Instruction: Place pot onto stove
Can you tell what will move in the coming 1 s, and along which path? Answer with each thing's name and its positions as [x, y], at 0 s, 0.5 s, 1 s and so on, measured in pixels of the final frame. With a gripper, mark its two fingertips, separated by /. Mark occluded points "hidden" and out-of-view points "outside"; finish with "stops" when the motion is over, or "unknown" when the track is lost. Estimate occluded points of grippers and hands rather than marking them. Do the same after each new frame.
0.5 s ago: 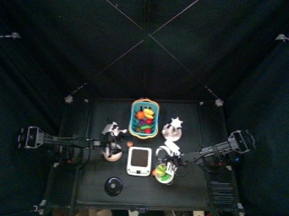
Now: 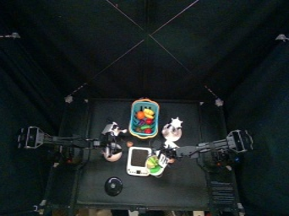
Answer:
small pot with green vegetables: [154, 165] [140, 158] [139, 159]
robot's right gripper: [155, 157]/[156, 155] [142, 150]/[144, 148] [141, 152]/[143, 149]

